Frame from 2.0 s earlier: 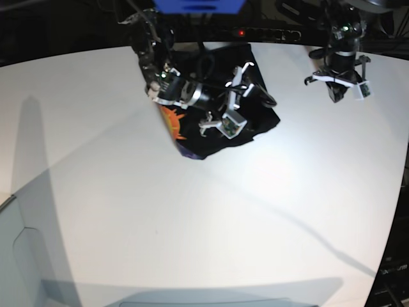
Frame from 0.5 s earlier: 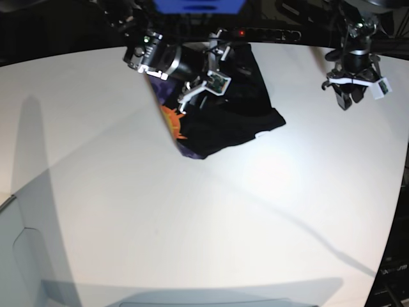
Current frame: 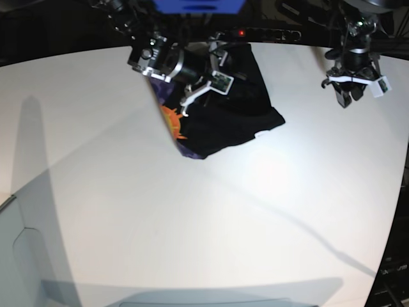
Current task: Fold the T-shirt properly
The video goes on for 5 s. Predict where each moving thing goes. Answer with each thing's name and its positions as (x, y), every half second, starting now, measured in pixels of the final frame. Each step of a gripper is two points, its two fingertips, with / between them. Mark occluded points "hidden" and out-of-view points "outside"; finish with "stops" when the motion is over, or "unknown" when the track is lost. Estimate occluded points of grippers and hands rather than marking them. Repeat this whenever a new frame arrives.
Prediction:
robot's left gripper: (356, 100)/(345, 106) (356, 98)/(345, 104) (356, 97)/(345, 103) (355, 97)/(344, 103) (355, 97)/(344, 103) (362, 93)/(352, 99) stops
robot's right gripper: (243, 75)/(235, 94) (260, 73)/(260, 75) (255, 70)/(250, 87) (249, 70)/(244, 86) (255, 75)/(255, 77) (275, 54)/(274, 63) (265, 77)/(258, 99) (223, 101)/(211, 120) (225, 94)/(213, 113) (257, 75)/(249, 96) (250, 63)/(242, 82)

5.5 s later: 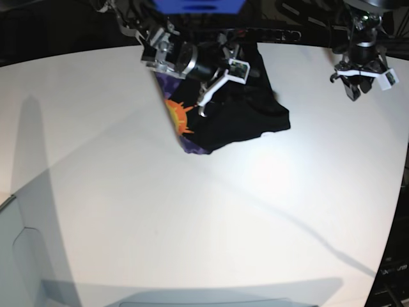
black T-shirt with orange and purple print: (219, 96) (219, 95) (219, 95) (218, 96) (217, 97) (202, 102) (187, 108) stops
robot's left gripper: (364, 93)/(354, 99) (364, 93)/(354, 99) (364, 95)/(353, 101) (295, 103)/(283, 107) (268, 108)/(260, 111) (231, 146)/(224, 146) (254, 159)/(223, 153) (243, 119)/(212, 110) (236, 114)/(208, 104) (231, 108)/(215, 102) (238, 108)/(237, 108)
robot's right gripper: (256, 71)/(250, 92) (261, 39)/(259, 59) (259, 80)/(252, 103) (217, 133)/(203, 153) (193, 156)/(176, 174) (171, 177)/(153, 193) (169, 177)/(151, 192) (169, 177)/(151, 192) (168, 176)/(150, 192) (163, 178)/(144, 193) (176, 145)/(158, 157)

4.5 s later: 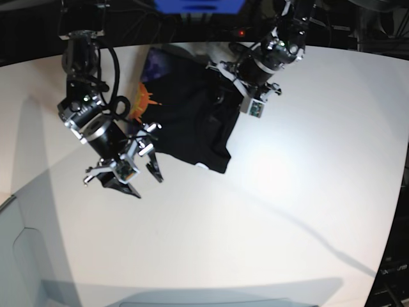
black T-shirt with orange and purple print: (184, 109) (184, 109) (187, 110) (187, 110) (188, 110) (187, 110) (185, 111) (174, 128) (146, 134) (138, 126) (141, 125)
robot's left gripper: (231, 108)/(215, 102) (238, 108)/(237, 108) (254, 108)/(253, 107) (270, 100)/(254, 99) (313, 105)/(299, 109) (257, 136)/(242, 136) (231, 137)/(217, 137) (212, 154)/(210, 154) (151, 169)/(149, 167) (147, 183)/(134, 166) (217, 239)/(195, 228)
robot's right gripper: (163, 178)/(144, 193) (176, 145)/(158, 157) (171, 137)/(156, 147) (171, 139)/(156, 149) (171, 152)/(153, 163) (151, 156)/(131, 167) (124, 159)/(101, 168) (101, 168)/(77, 176) (88, 163)/(64, 168) (96, 155)/(72, 159) (92, 142)/(70, 143)

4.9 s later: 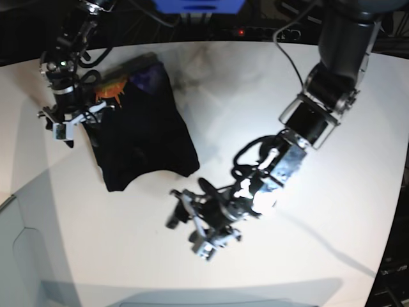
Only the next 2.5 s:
robot's left gripper: (190, 239)/(171, 226) (313, 171)/(294, 172) (339, 132)/(321, 137) (335, 33)/(335, 33) (299, 1)/(299, 1) (284, 27)/(284, 27)
robot's right gripper: (99, 145)/(77, 146) (83, 132)/(62, 133) (80, 116)/(60, 116) (56, 41)/(55, 41) (132, 7)/(131, 7) (140, 24)/(139, 24)

